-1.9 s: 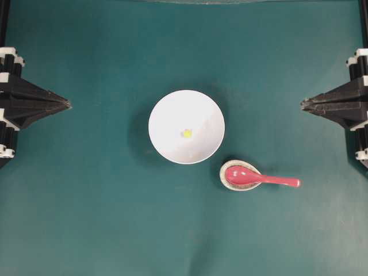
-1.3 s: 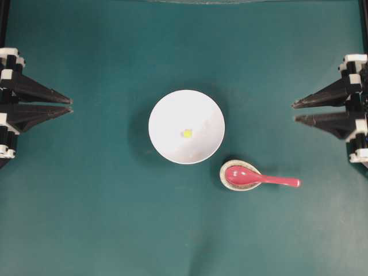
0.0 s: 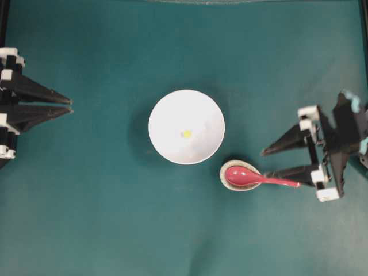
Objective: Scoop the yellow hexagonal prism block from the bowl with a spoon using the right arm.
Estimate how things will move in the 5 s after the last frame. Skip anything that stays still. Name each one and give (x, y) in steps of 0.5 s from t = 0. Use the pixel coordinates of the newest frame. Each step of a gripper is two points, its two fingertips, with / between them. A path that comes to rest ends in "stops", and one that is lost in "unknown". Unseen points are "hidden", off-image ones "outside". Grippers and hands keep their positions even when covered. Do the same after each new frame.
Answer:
robot's right gripper: (274, 181)/(266, 145) (272, 195)/(266, 161) (269, 194)/(268, 161) (268, 194)/(269, 162) (269, 195)/(269, 163) (269, 195)/(269, 163) (269, 192)/(269, 166) (269, 191)/(269, 167) (270, 190)/(270, 169) (272, 192)/(272, 171) (273, 196)/(272, 169)

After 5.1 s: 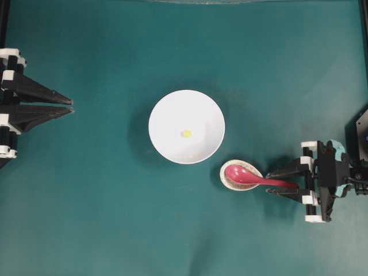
red spoon: (255, 178) (255, 177) (255, 177) (255, 177) (255, 177) (255, 177) (255, 177) (254, 178) (254, 178) (250, 165) (241, 140)
robot's right gripper: (272, 197)/(272, 170) (269, 191)/(270, 165) (269, 190)/(270, 161) (271, 188)/(272, 160) (272, 192)/(272, 164) (273, 194)/(272, 165) (273, 194)/(272, 165) (273, 189)/(272, 169) (273, 189)/(272, 169) (270, 180)/(270, 159) (267, 156)/(265, 133)

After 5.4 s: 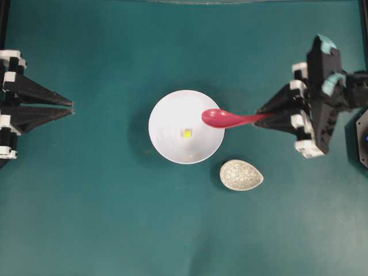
red spoon: (233, 118) (206, 121) (211, 120) (211, 122) (211, 128) (204, 131) (194, 130) (185, 128) (186, 124) (204, 125) (214, 126)
yellow hexagonal block: (187, 133) (187, 133) (187, 133) (187, 133) (187, 133) (183, 132) (177, 127) (170, 121) hidden hidden (186, 131)
robot's right gripper: (259, 129)/(259, 108) (234, 130)/(233, 111) (233, 127)/(234, 108) (233, 128)/(231, 108) (231, 130)/(230, 110) (222, 134)/(220, 115) (205, 133)/(203, 113) (199, 130)/(198, 111) (199, 125)/(199, 105) (217, 125)/(217, 104) (234, 129)/(235, 108)

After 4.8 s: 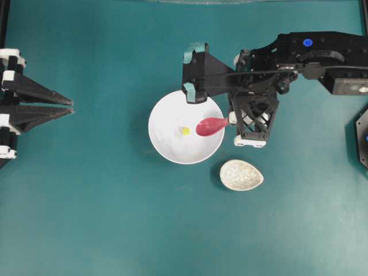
red spoon: (214, 125) (214, 127) (214, 128) (204, 128) (190, 127) (172, 122) (166, 120) (171, 118) (182, 118) (194, 119) (199, 119)
yellow hexagonal block: (186, 131) (186, 131) (186, 131) (179, 130) (171, 129) (156, 123) (151, 120) (155, 116) (167, 116) (181, 117) (186, 117)
white bowl: (186, 126) (186, 126) (186, 126) (186, 126) (186, 126) (178, 124) (173, 122) (179, 125) (182, 126) (185, 127) (186, 127)
robot's right gripper: (232, 128)/(233, 107) (234, 130)/(234, 110) (233, 131)/(233, 111) (222, 131)/(222, 112) (209, 131)/(210, 112) (188, 126)/(190, 107) (180, 124)/(182, 105) (187, 125)/(190, 106) (206, 132)/(209, 112) (223, 130)/(225, 110) (222, 129)/(224, 110)

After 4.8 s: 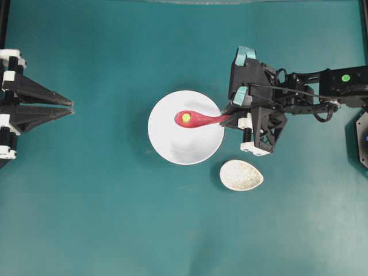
red spoon: (200, 120) (199, 119) (199, 116) (198, 111) (198, 107) stops
yellow hexagonal block: (186, 117) (185, 117) (184, 113) (183, 109) (182, 104) stops
robot's right gripper: (223, 129)/(225, 110) (222, 129)/(224, 110) (219, 123)/(221, 103) (224, 118)/(225, 96) stops

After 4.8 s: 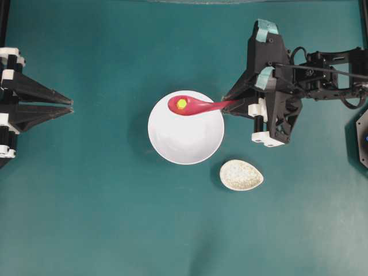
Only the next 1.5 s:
red spoon: (198, 106) (198, 106) (202, 108) (206, 110)
yellow hexagonal block: (182, 103) (182, 103) (186, 106) (190, 108)
robot's right gripper: (225, 117)/(226, 94) (225, 117)/(226, 95) (225, 117)/(226, 94) (233, 121)/(234, 99)

